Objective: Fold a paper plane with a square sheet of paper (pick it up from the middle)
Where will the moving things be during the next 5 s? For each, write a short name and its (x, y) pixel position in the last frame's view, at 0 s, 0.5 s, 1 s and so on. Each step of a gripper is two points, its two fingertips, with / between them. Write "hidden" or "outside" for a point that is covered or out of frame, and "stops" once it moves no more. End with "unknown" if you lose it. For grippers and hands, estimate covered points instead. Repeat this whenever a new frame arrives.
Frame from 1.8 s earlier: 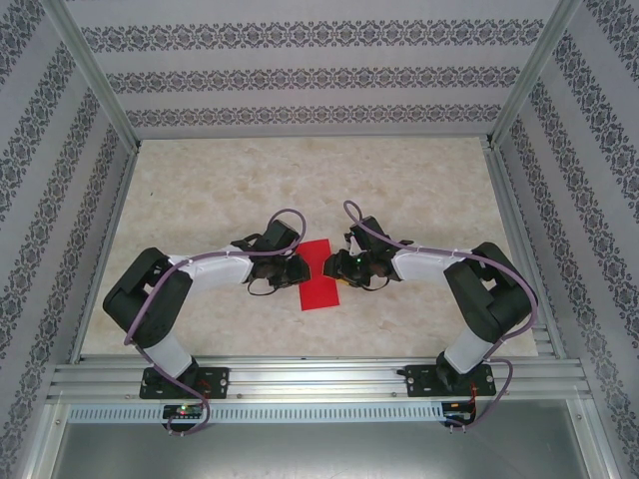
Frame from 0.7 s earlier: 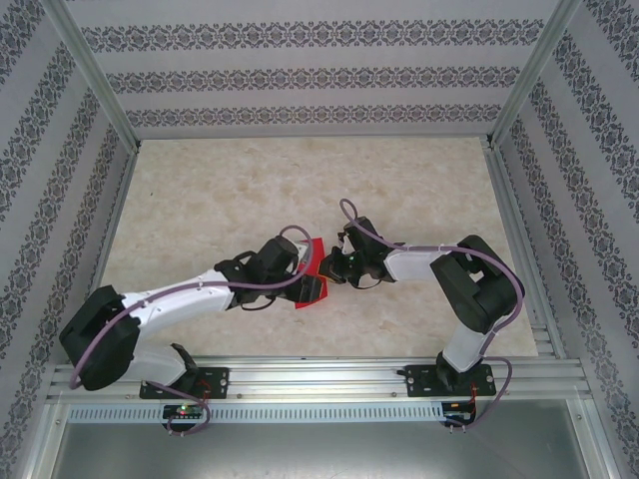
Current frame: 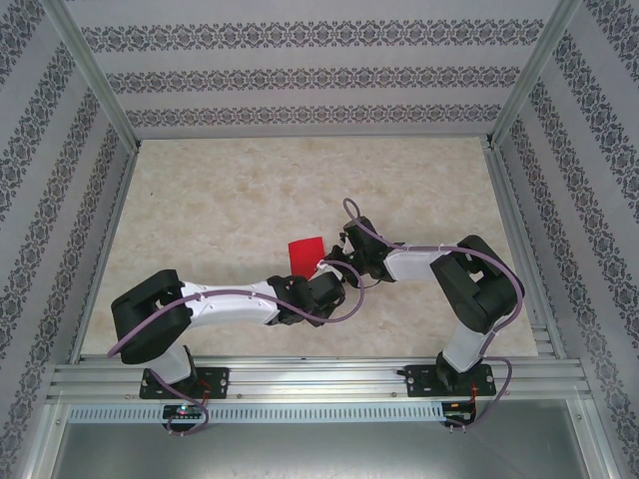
robot's left gripper: (305, 292)/(324, 306) (306, 289)/(313, 294) (312, 293)/(312, 293) (315, 295)/(315, 295) (311, 298)/(312, 298) (303, 291)/(303, 291) (299, 291)/(300, 291) stops
robot's right gripper: (318, 273)/(319, 274) (318, 273)/(320, 274) (319, 271)/(324, 275) (331, 258)/(333, 259) (313, 259)/(314, 260) (315, 271)/(317, 272) stops

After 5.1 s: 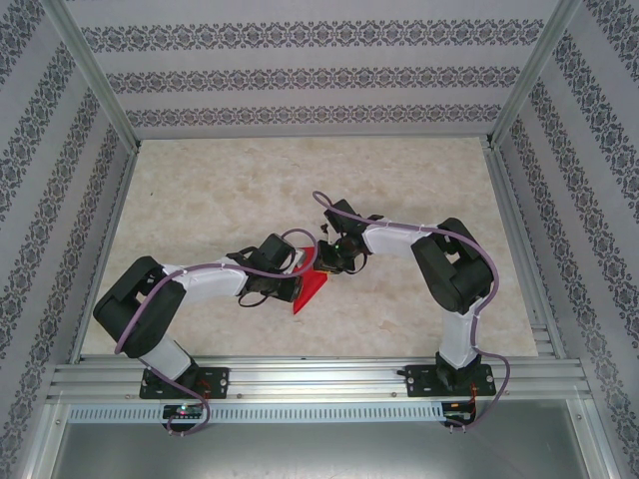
robot's right gripper: (315, 270)/(318, 271) (318, 255)/(323, 257) (312, 275)/(313, 275) (308, 277)/(309, 277) (309, 282)/(310, 283) (311, 277)/(313, 278) (316, 278)/(317, 279) (319, 276)/(321, 276) (307, 280)/(309, 281) (307, 288)/(309, 289) (301, 292)/(303, 293)

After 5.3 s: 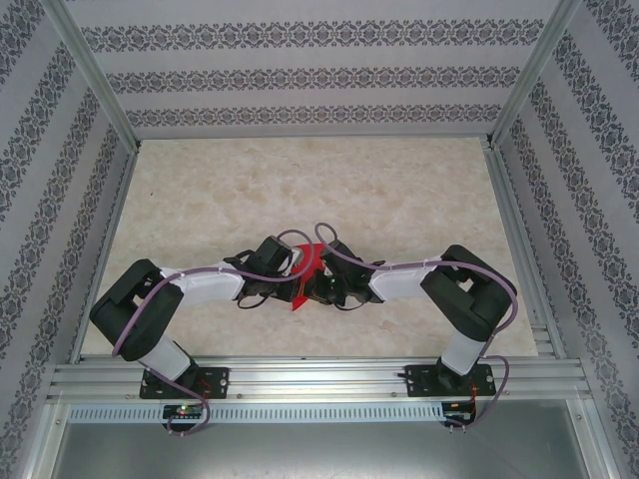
robot's left gripper: (295, 290)/(296, 290) (296, 290)/(296, 290) (293, 290)/(298, 291) (292, 281)/(298, 282) (302, 297)/(306, 297) (306, 298)/(309, 298) (303, 304)/(306, 304) (307, 302)/(311, 302) (305, 299)/(308, 299) (305, 302)/(309, 302) (307, 306)/(311, 306)
robot's right gripper: (304, 295)/(307, 296) (306, 282)/(308, 283) stops

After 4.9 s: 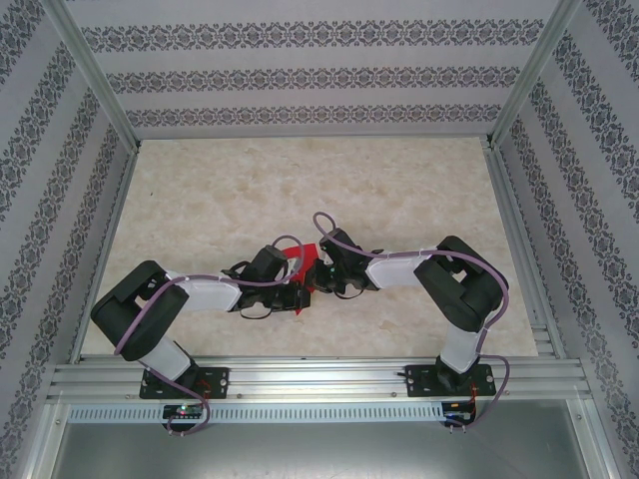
red paper: (302, 272) (301, 273) (301, 273) (301, 273) (303, 273) (309, 273) (311, 272) stops
robot's left gripper: (307, 305)/(310, 304) (304, 312)/(308, 311) (300, 319)/(304, 318) (289, 306)/(294, 304) (297, 303)/(301, 302) (302, 306)/(304, 306) (303, 306)/(304, 306) (303, 306)/(304, 306) (304, 306)/(304, 305) (301, 305)/(304, 304) (294, 288)/(300, 288)
robot's right gripper: (306, 285)/(308, 286) (307, 285)/(308, 286) (307, 285)/(308, 286) (307, 285)/(308, 286) (307, 285)/(309, 286) (312, 283)/(315, 284) (311, 289)/(313, 290) (323, 279)/(325, 280) (332, 274)/(335, 276) (339, 265)/(345, 268) (334, 273)/(342, 278)

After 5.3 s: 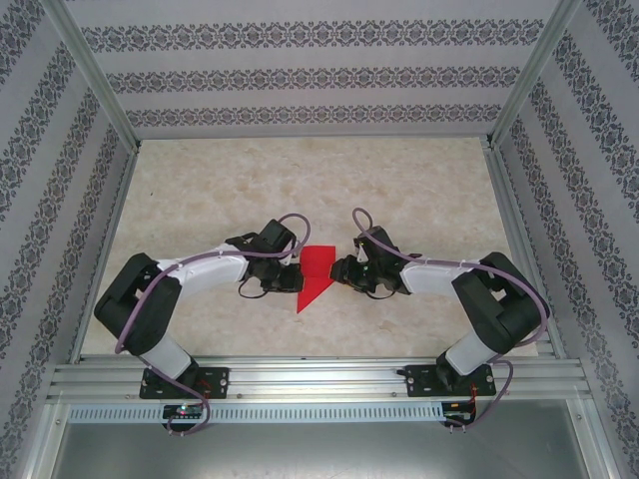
robot's left gripper: (297, 289)/(300, 289) (296, 290)/(299, 290) (295, 290)/(298, 290) (293, 286)/(298, 286) (286, 291)/(297, 292) (285, 291)/(293, 291) (292, 294)/(300, 295) (293, 291)/(305, 293) (298, 297)/(311, 302) (296, 292)/(306, 296) (296, 294)/(304, 297)
robot's right gripper: (331, 277)/(340, 282) (324, 274)/(333, 279) (317, 274)/(325, 278) (314, 275)/(323, 279) (311, 272)/(320, 276) (310, 274)/(319, 277) (310, 277)/(319, 279) (312, 278)/(316, 279) (312, 276)/(314, 277) stops

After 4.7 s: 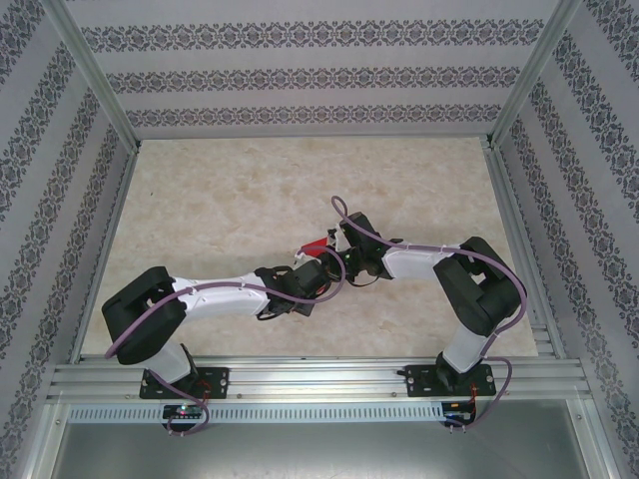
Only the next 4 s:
red paper: (316, 269) (316, 269) (316, 269) (315, 270) (313, 273) (309, 274) (305, 275) stops
robot's left gripper: (296, 292)/(306, 297) (296, 294)/(304, 297) (297, 296)/(302, 298) (298, 297)/(299, 297) (295, 300)/(295, 300) stops
robot's right gripper: (310, 273)/(313, 274) (313, 272)/(314, 273) (313, 271)/(315, 272) (314, 272)/(318, 274) (329, 255)/(338, 260) (316, 272)/(321, 273) (295, 274)/(298, 276) stops

